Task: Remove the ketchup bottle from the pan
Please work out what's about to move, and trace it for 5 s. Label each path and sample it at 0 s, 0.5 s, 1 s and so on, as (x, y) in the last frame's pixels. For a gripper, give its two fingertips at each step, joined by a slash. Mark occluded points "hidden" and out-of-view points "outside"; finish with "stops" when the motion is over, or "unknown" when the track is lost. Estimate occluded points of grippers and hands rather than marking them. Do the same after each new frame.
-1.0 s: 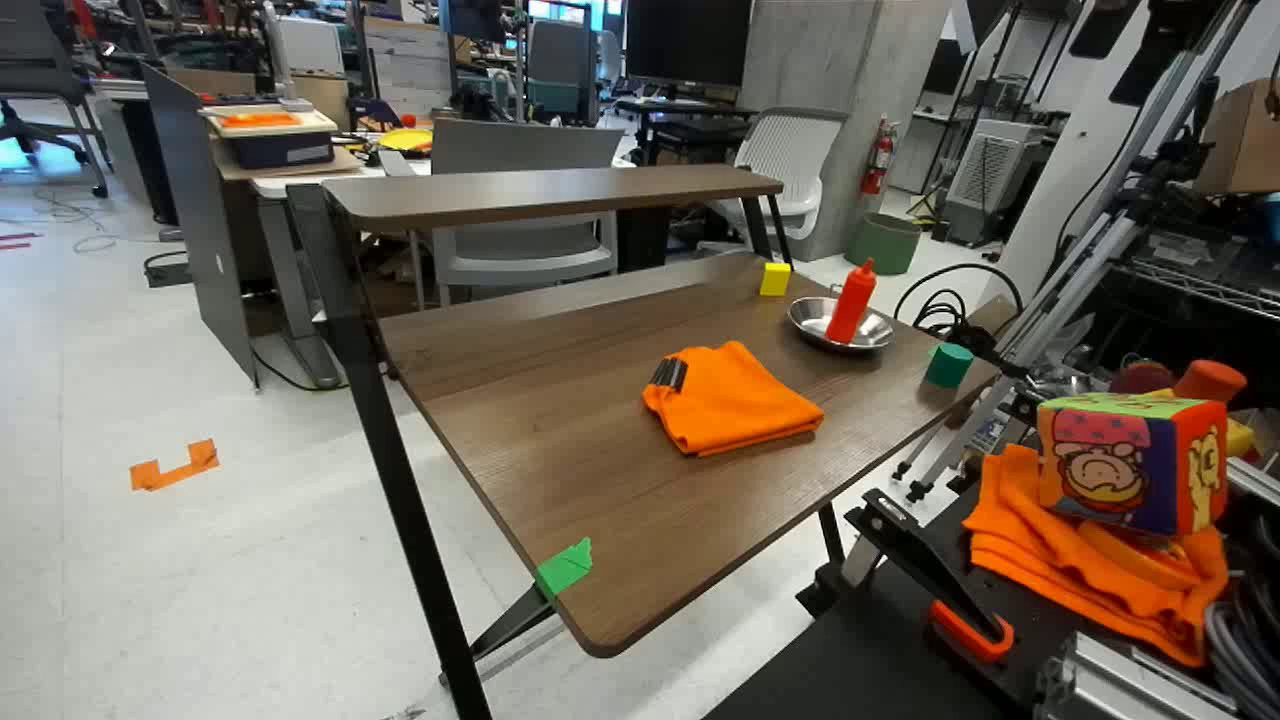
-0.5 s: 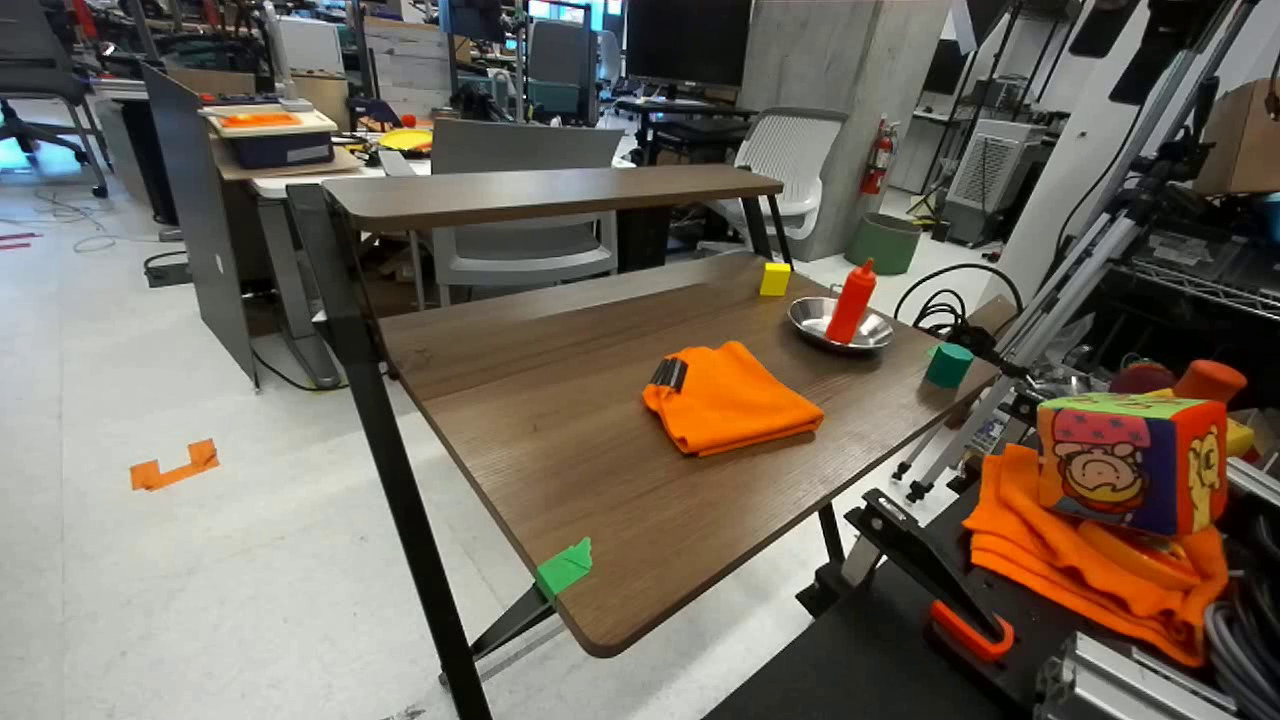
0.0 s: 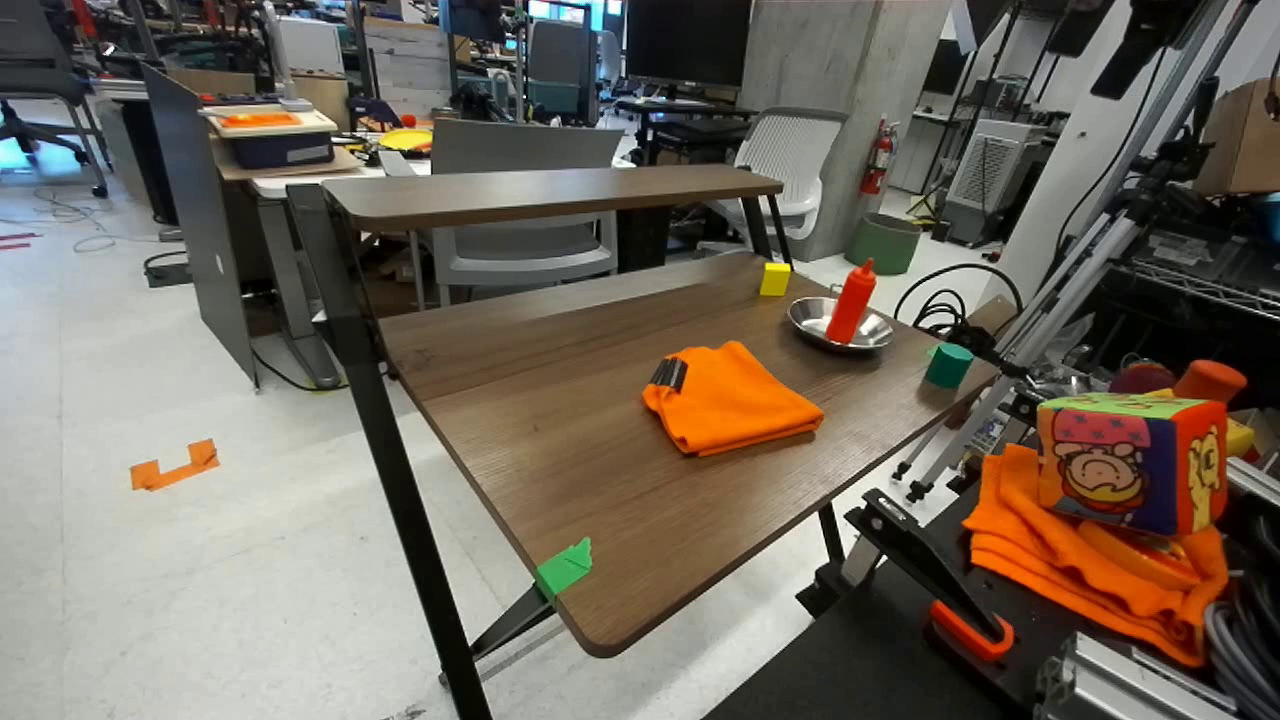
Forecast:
red ketchup bottle: (852, 302) (852, 302) (852, 302) (852, 302) (852, 302) (850, 297) (840, 268) (800, 176) (730, 186) (706, 249) (712, 270)
gripper: (1106, 97)/(1067, 60) (1009, 116)/(959, 98) (957, 178)/(907, 170) (927, 238)/(878, 235) (891, 269)/(844, 269) (881, 299)/(844, 303) (850, 277)/(831, 279) (817, 156)/(797, 154) (741, 185)/(721, 185) (716, 246)/(698, 249) (721, 266)/(704, 270)

